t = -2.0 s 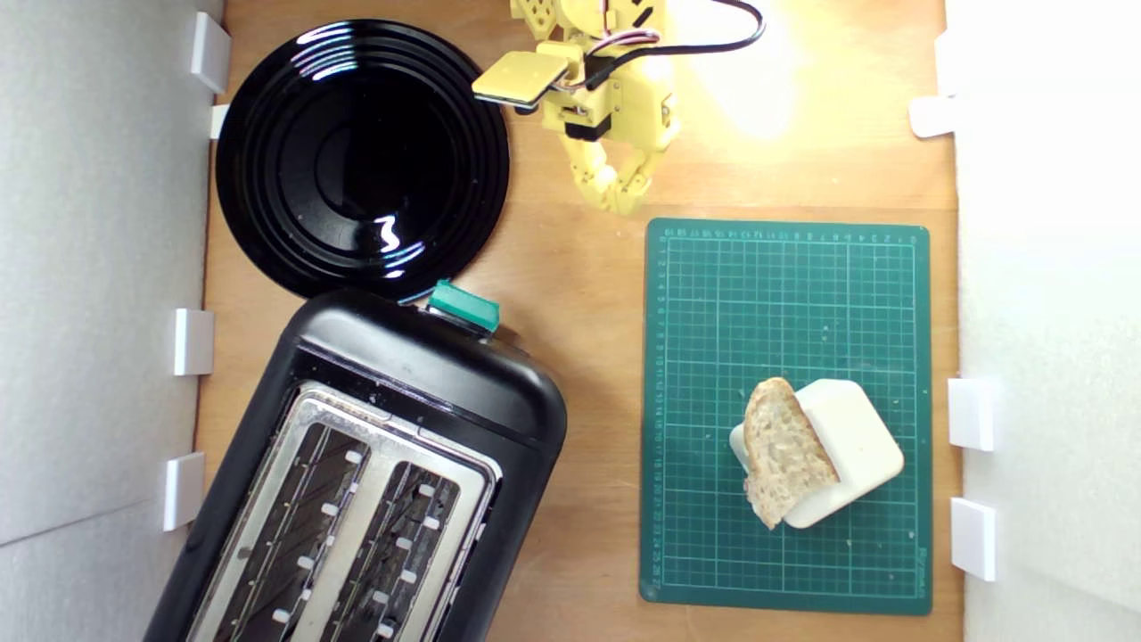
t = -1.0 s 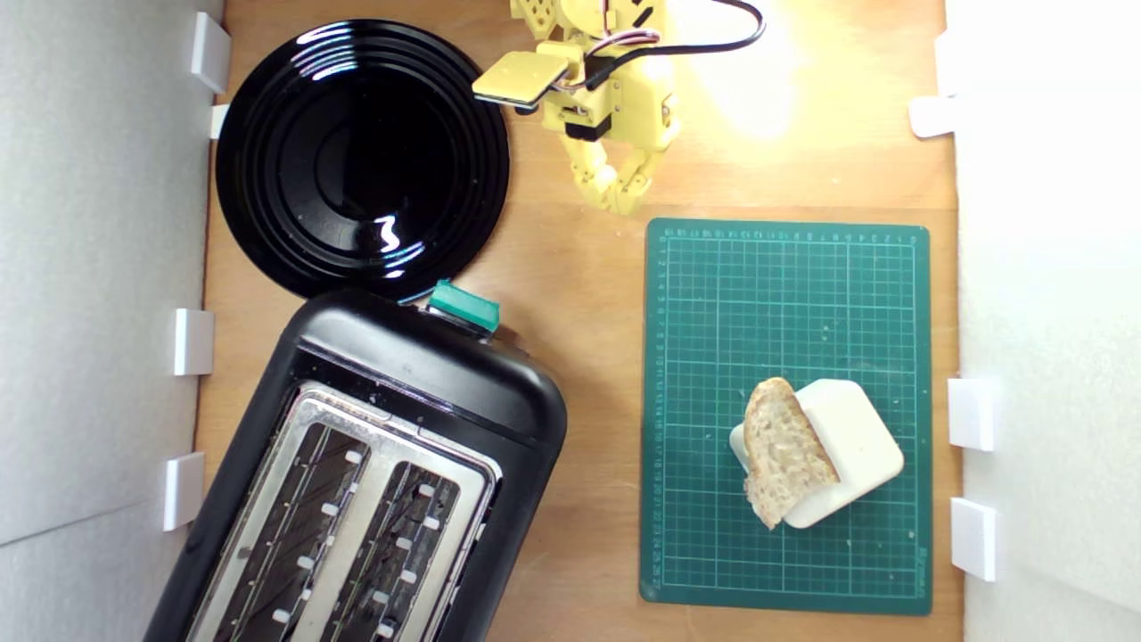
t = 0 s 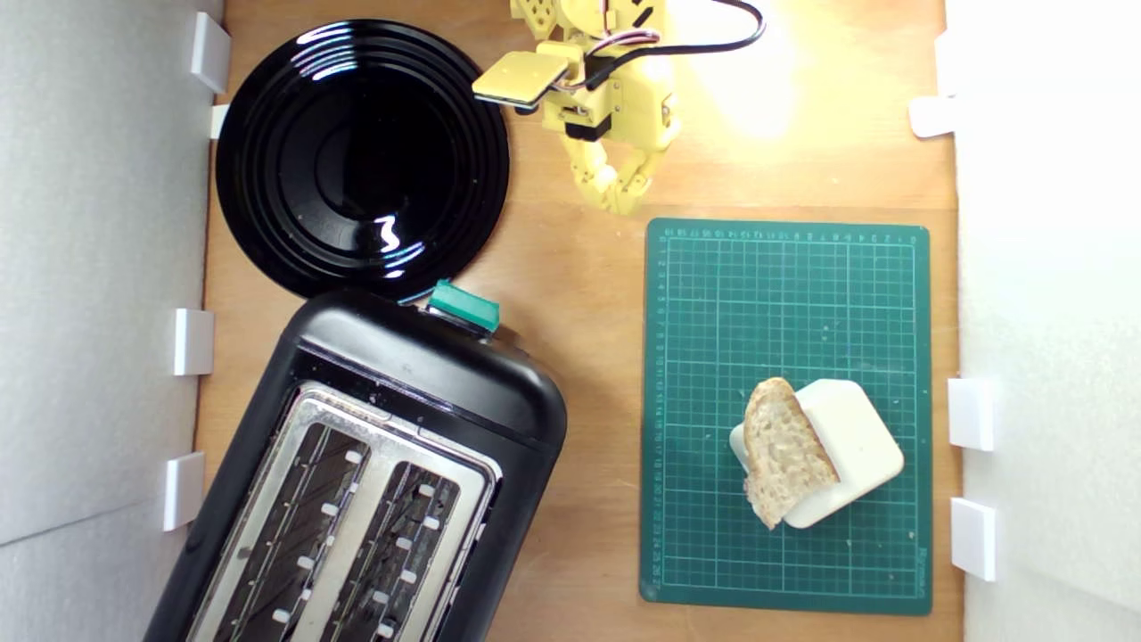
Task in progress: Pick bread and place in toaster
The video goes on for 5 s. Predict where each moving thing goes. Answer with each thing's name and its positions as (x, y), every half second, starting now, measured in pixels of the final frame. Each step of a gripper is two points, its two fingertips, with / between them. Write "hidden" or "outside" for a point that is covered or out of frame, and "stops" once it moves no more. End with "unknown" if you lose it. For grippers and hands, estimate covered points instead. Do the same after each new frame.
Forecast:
yellow robot gripper: (615, 209)/(624, 210) (615, 209)/(624, 210) (622, 215)/(631, 218) (633, 231)/(642, 235) (650, 259)/(660, 264) (667, 287)/(678, 294) (684, 307)/(699, 317) (701, 326)/(722, 339) (718, 344)/(745, 360) (717, 345)/(752, 366) (716, 346)/(759, 371)

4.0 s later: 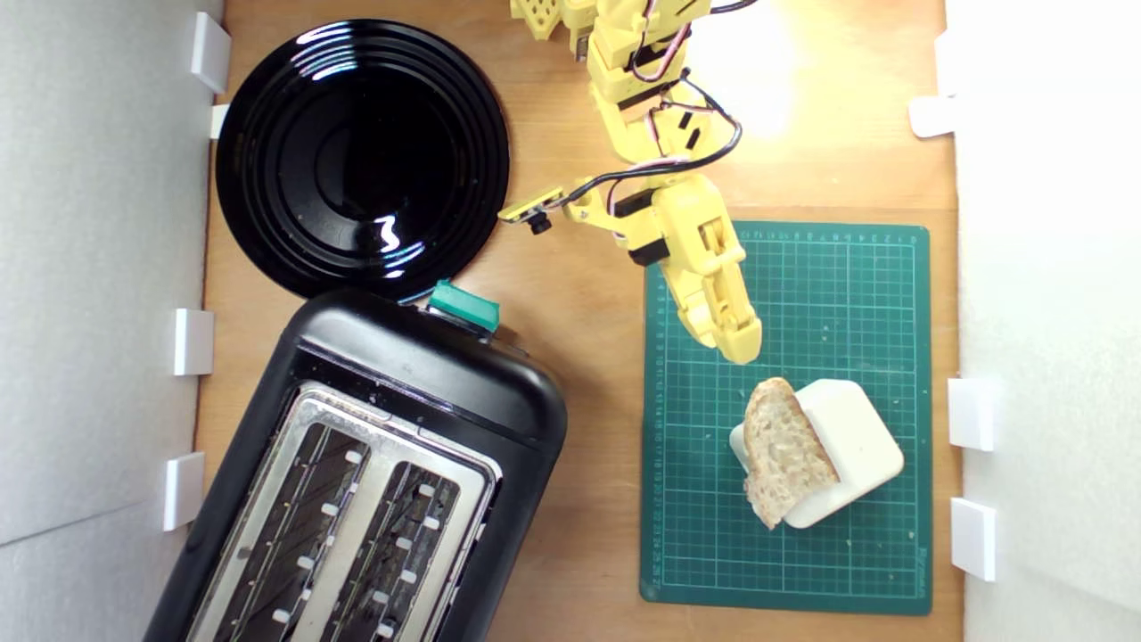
yellow robot gripper: (718, 344)/(745, 360) (717, 345)/(752, 366) (716, 346)/(759, 371) (721, 352)/(770, 379) (737, 367)/(787, 390) (748, 378)/(799, 399) (756, 386)/(809, 407) (759, 392)/(815, 416) (764, 397)/(820, 422) stops

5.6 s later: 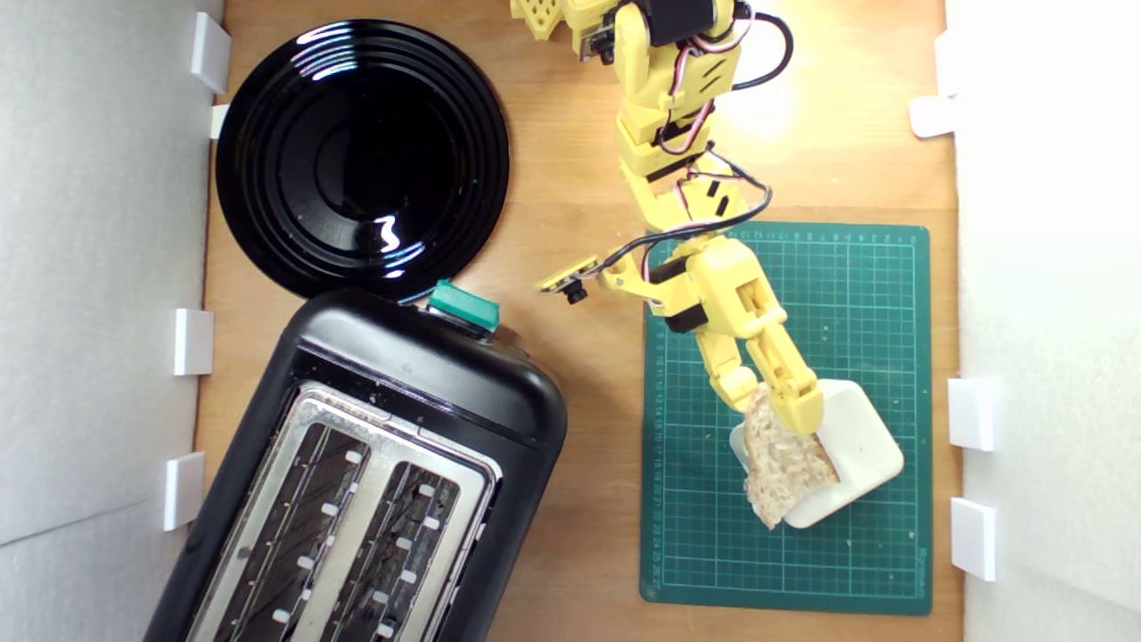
slice of bread: (784, 451) (786, 457) (788, 464) (788, 464) (778, 484) (767, 504) (734, 491) (687, 456) (639, 421) (534, 407) (376, 416)
yellow robot gripper: (754, 405)/(804, 430) (759, 405)/(797, 428) (767, 410)/(786, 423) (767, 410)/(786, 423) (753, 420)/(777, 432) (738, 429)/(768, 440) (703, 409)/(742, 418) (653, 367)/(703, 375) (604, 326)/(664, 331) (508, 305)/(573, 316) (376, 303)/(440, 330)

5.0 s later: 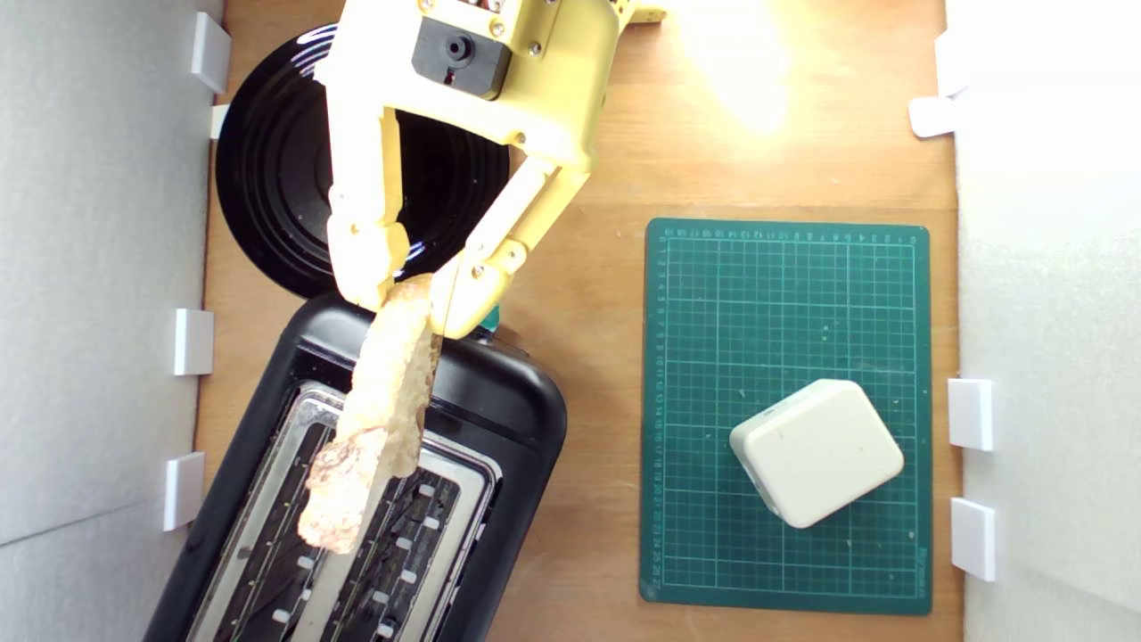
slice of bread: (376, 416) (335, 421) (346, 408) (317, 401) (297, 426) (296, 444) (294, 461) (289, 477) (285, 495) (282, 520) (289, 535)
yellow robot gripper: (376, 303)/(440, 330) (342, 312)/(399, 341) (337, 317)/(396, 342) (317, 312)/(371, 341) (299, 340)/(351, 370) (297, 359)/(351, 391) (294, 379)/(349, 411) (290, 400)/(343, 430) (286, 423)/(337, 451) (284, 448)/(333, 477) (290, 464)/(344, 493)

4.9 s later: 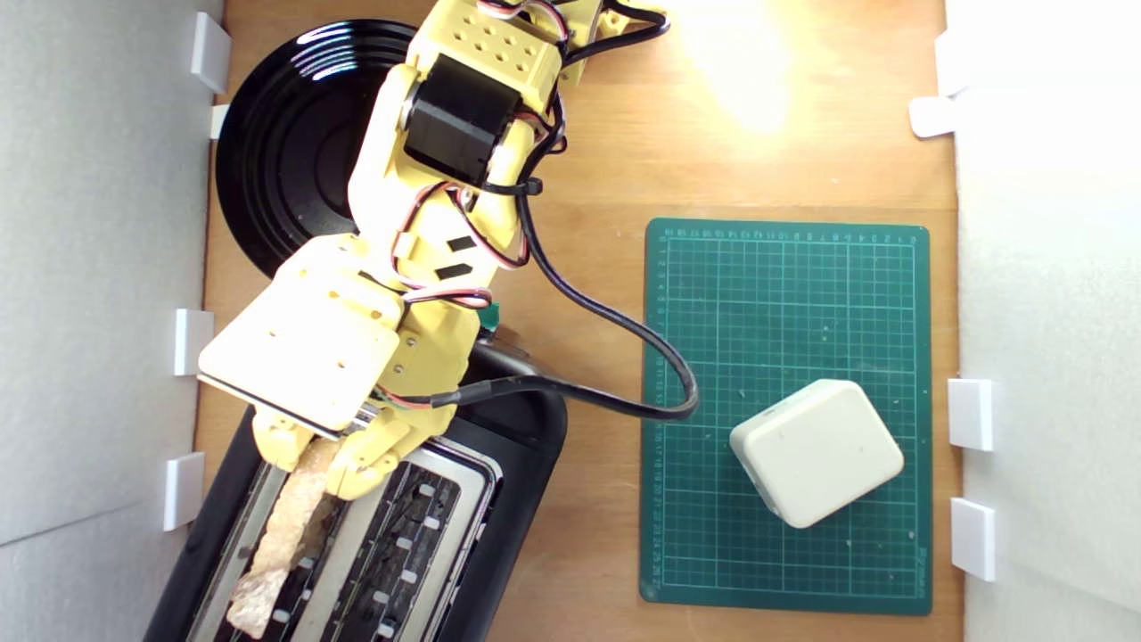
slice of bread: (285, 537) (304, 529) (316, 524) stops
yellow robot gripper: (287, 465)/(337, 494) (300, 457)/(370, 491) (321, 439)/(405, 481) (413, 411)/(494, 458) (593, 387)/(664, 427) (678, 330)/(739, 361) (653, 260)/(706, 284) (628, 209)/(654, 221) (624, 198)/(633, 202) (623, 204)/(632, 207) (617, 207)/(627, 210)

